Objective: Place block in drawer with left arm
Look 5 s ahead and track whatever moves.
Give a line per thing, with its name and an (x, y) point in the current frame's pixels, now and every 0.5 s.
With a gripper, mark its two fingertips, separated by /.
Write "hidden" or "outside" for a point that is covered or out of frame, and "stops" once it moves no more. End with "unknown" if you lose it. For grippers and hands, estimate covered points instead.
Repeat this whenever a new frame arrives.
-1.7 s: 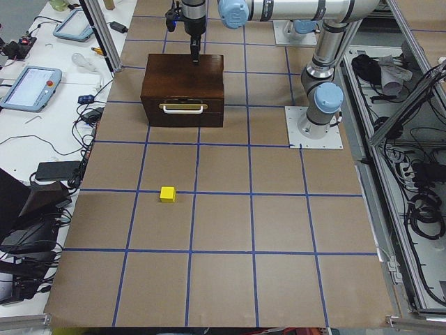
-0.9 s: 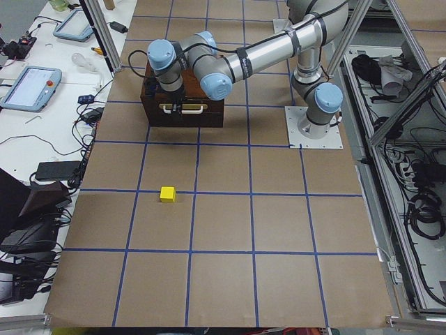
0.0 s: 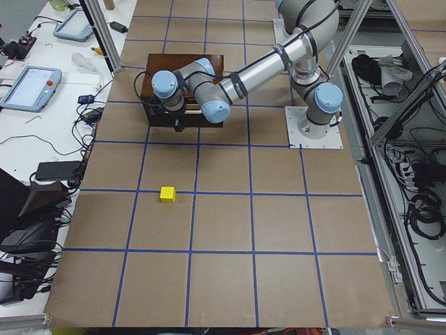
wooden drawer with white handle: (183, 99) (183, 99) (183, 99) (183, 99) (183, 100) (183, 103) (183, 110) (183, 116) (183, 121) stops
robot's left gripper: (182, 128)/(184, 109) (183, 128)/(183, 109) (184, 131)/(184, 112) (184, 134)/(184, 115) (183, 134)/(183, 115) (183, 139)/(183, 120) (183, 145)/(183, 126) (184, 152)/(183, 132) (184, 158)/(183, 138) (184, 158)/(182, 138) (182, 160)/(184, 140)

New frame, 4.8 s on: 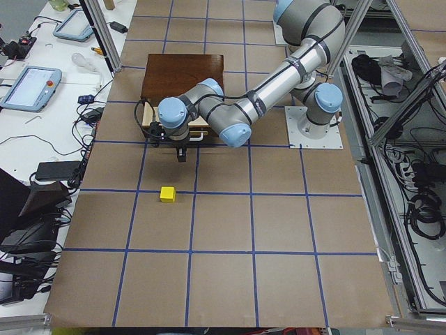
yellow block: (167, 195) (167, 195) (167, 195) (167, 195) (167, 195) (167, 195) (167, 195) (167, 195) (167, 195) (168, 174) (169, 150)
robot's left gripper: (183, 157)/(183, 137) (177, 167)/(186, 148) (172, 180)/(189, 165) (164, 189)/(185, 182) (158, 192)/(180, 190) (158, 192)/(179, 191) (158, 194)/(178, 194) (158, 195)/(178, 195) (162, 196)/(174, 196) (162, 190)/(174, 190) (165, 165)/(178, 164)

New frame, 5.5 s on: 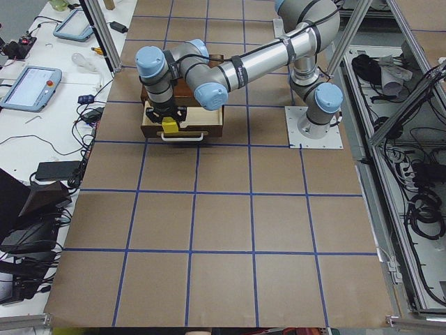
yellow block: (170, 125) (176, 116) (181, 113) (184, 115) (186, 117) stops
robot's left gripper: (166, 127)/(179, 126) (173, 112)/(185, 111) (177, 117)/(189, 117) (181, 119)/(193, 119) (184, 121)/(195, 121) (180, 120)/(197, 120) (181, 110)/(201, 107) (187, 93)/(206, 84) (197, 73)/(211, 61) (206, 59)/(212, 45) (201, 52)/(203, 38)

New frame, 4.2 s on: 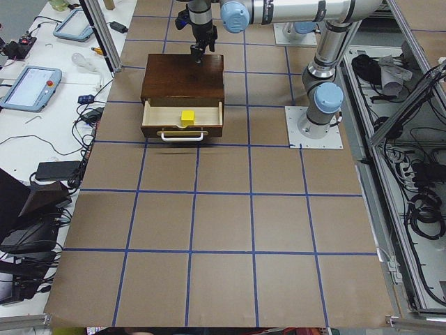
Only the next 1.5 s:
robot's left gripper: (201, 66)/(212, 53) (207, 56)/(211, 42) (197, 52)/(199, 38) (201, 54)/(201, 40)

